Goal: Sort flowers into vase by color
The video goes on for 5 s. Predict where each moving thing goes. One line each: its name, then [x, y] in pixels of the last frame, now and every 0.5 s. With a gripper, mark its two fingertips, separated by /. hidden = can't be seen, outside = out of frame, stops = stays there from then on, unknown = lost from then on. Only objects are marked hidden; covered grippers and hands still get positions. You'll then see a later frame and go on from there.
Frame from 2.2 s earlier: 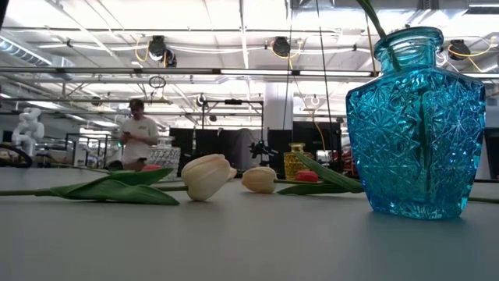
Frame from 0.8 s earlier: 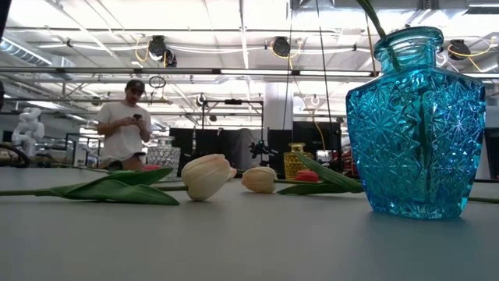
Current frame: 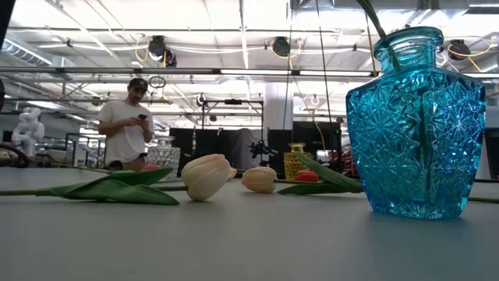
robot's left gripper: outside outside outside outside outside outside outside outside outside outside [150, 8]/[159, 1]

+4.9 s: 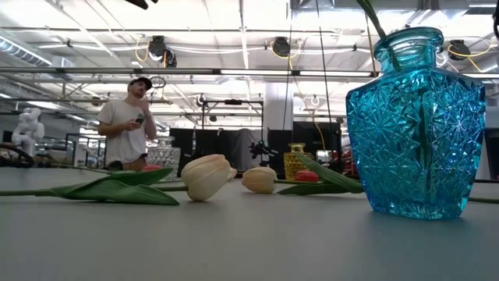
tulip with green stem: hidden hidden [408, 4] [419, 10] [430, 8] [437, 6] [427, 7] [415, 13] [395, 14] [391, 17] [393, 17]

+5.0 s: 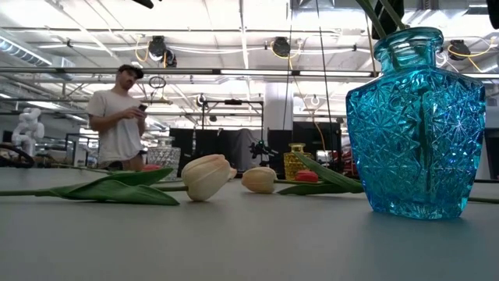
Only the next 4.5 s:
tulip with green stem: [393, 17] [395, 25] [397, 26] [391, 29] [401, 31] [411, 37] [414, 42] stops

